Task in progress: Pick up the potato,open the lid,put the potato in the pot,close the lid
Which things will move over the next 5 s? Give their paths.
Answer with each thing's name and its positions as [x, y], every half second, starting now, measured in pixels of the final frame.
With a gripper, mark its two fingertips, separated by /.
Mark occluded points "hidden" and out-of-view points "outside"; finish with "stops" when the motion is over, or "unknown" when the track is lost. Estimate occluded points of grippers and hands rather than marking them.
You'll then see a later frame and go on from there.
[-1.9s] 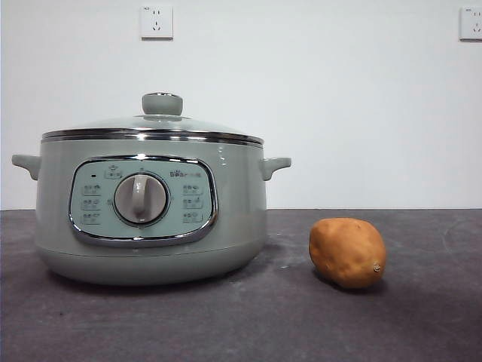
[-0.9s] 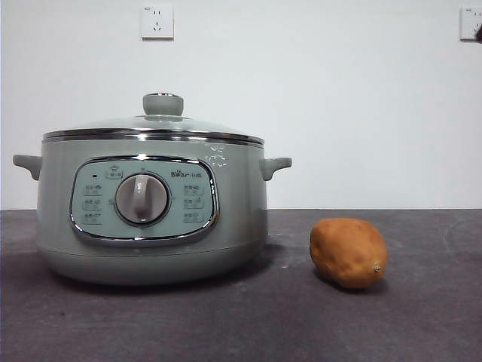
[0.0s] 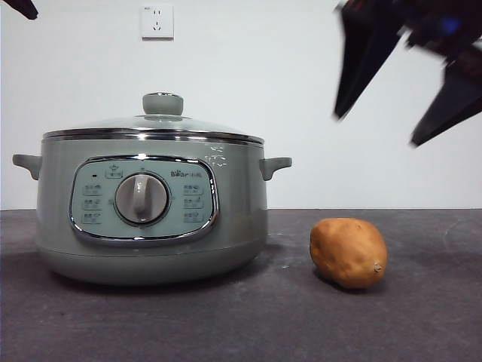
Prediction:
orange-brown potato: [348, 253] [347, 254] [358, 224] [387, 165] [403, 158] [399, 150] [330, 75] [224, 87] hidden hidden hidden
glass lid with knob: [154, 124] [154, 124] [154, 124] [154, 124] [154, 124] [150, 118] [112, 33] hidden hidden hidden hidden
left gripper: [0, 53]/[35, 17] [0, 53]/[35, 17] [27, 55]/[62, 21] [97, 76]/[136, 51] [143, 113]/[188, 104] [142, 102]/[184, 99] outside outside outside outside outside
right gripper: [338, 118]/[413, 145] [322, 198]/[389, 203] [321, 218]/[386, 211] [346, 159]/[419, 153] [360, 154]/[435, 146] [358, 146]/[432, 139] [297, 65]/[362, 74] [197, 76]/[250, 89] [152, 160]/[199, 167] [146, 184]/[200, 190] [153, 81]/[208, 100]

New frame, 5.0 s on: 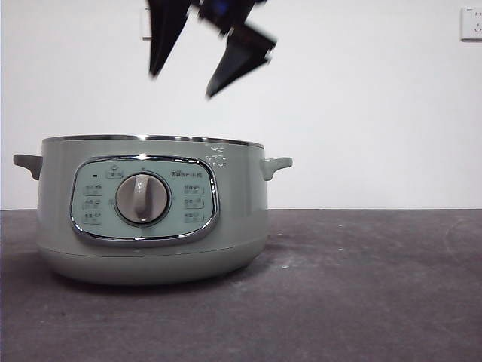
glass lid with knob: hidden [111, 36] [149, 83] [151, 117] [154, 124] stops
left gripper: outside [104, 6]/[148, 11] [141, 59]/[185, 61] [143, 97]/[187, 98] [144, 113]/[188, 111] [140, 116]/[191, 116] outside outside outside outside outside
right gripper: [153, 76]/[209, 97] outside outside outside outside outside outside [410, 8]/[415, 17] [417, 16]/[422, 25] [422, 23]/[428, 32] [422, 22]/[428, 32]

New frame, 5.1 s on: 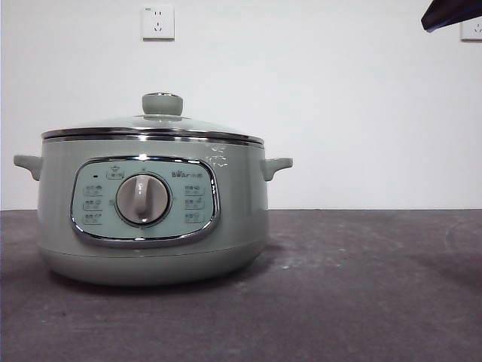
right gripper: [422, 22]/[428, 32] [422, 23]/[428, 33] [422, 23]/[428, 33] [422, 23]/[428, 33] [426, 23]/[432, 33] [474, 18]/[479, 28] outside outside outside outside outside

